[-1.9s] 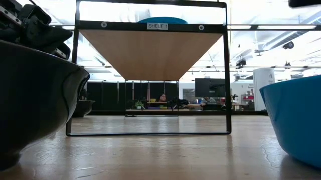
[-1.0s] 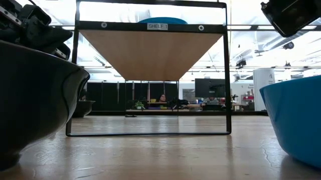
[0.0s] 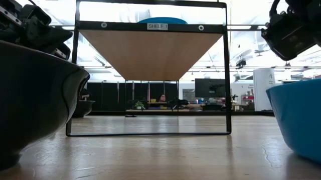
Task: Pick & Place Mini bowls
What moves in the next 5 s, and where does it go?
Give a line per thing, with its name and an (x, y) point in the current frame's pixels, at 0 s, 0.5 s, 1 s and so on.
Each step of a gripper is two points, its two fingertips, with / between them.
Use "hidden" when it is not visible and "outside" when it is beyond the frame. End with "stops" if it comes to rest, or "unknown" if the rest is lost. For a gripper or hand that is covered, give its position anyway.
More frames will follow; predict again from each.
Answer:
blue bowl: (317, 119) (318, 29) (278, 0) hidden hidden (166, 10) (165, 20) (164, 25) stops
robot's left gripper: (66, 41)/(66, 41) (66, 41)/(66, 41) (66, 41)/(66, 41) (66, 41)/(66, 41) (66, 41)/(66, 41) (66, 41)/(66, 41) (66, 41)/(66, 41) (66, 41)/(66, 41) (66, 41)/(66, 41) (77, 50)/(77, 50) (79, 42)/(79, 42)
robot's right gripper: outside outside outside outside outside (186, 23)/(186, 23) (185, 29)/(185, 29) (178, 21)/(184, 26) (170, 4)/(176, 10) outside outside

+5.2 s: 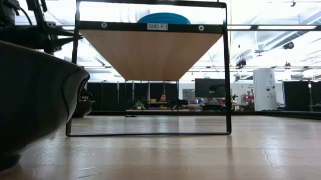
black bowl: (80, 109) (80, 109) (80, 109) (80, 109) (80, 109) (80, 109) (80, 109) (80, 109) (81, 109) (84, 107) (89, 91)
robot's left gripper: (79, 42)/(79, 42) (81, 43)/(81, 43) (81, 45)/(81, 45) (82, 45)/(82, 41) (73, 56)/(78, 50) (69, 73)/(78, 70) (61, 91)/(69, 90) (57, 105)/(65, 105) (59, 112)/(66, 112) (67, 106)/(67, 106) (71, 92)/(71, 92)
robot's right gripper: outside (220, 8)/(220, 8) (243, 29)/(243, 29) (253, 32)/(253, 32) (260, 34)/(260, 34) (260, 41)/(260, 41) stops

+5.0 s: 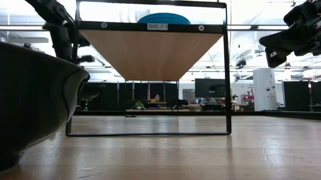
black bowl: (89, 91) (94, 64) (105, 38) (121, 23) (133, 17) hidden hidden hidden hidden hidden hidden
robot's left gripper: (71, 92)/(71, 92) (79, 69)/(79, 69) (90, 47)/(90, 47) (105, 34)/(105, 34) (122, 26)/(122, 26) (135, 34)/(135, 34) (136, 47)/(136, 47) (134, 53)/(134, 53) (135, 58)/(138, 55) (134, 54)/(142, 48) (132, 39)/(139, 31)

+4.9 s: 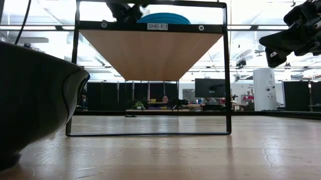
black bowl: (18, 101) (18, 101) (18, 101) (18, 100) (18, 99) (19, 98) (21, 102) (21, 102) (15, 71) (19, 11) (51, 4)
robot's left gripper: (133, 46)/(140, 39) (114, 13)/(120, 3) outside outside (27, 40)/(23, 15) (9, 93)/(0, 79) (7, 79)/outside outside outside outside outside

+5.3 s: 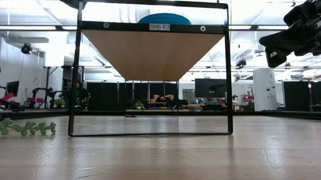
black bowl: (70, 0) (143, 12) (144, 31) hidden hidden hidden hidden hidden hidden hidden hidden
robot's left gripper: outside (130, 22)/(130, 22) (140, 35)/(140, 35) (131, 42)/(131, 42) (134, 52)/(134, 52) (132, 53)/(137, 51) (128, 53)/(136, 48) (132, 50)/(139, 45) (129, 53)/(137, 48) (129, 52)/(137, 49) (124, 50)/(131, 47)

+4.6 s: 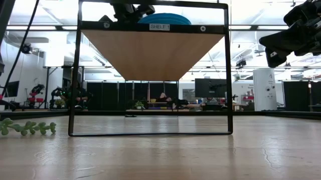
robot's left gripper: (129, 51)/(137, 47) (124, 47)/(131, 44) (119, 39)/(120, 38) (109, 13)/(109, 13) (83, 28)/(83, 28) (74, 28)/(74, 27) (69, 34)/(69, 34) (72, 43)/(72, 43) stops

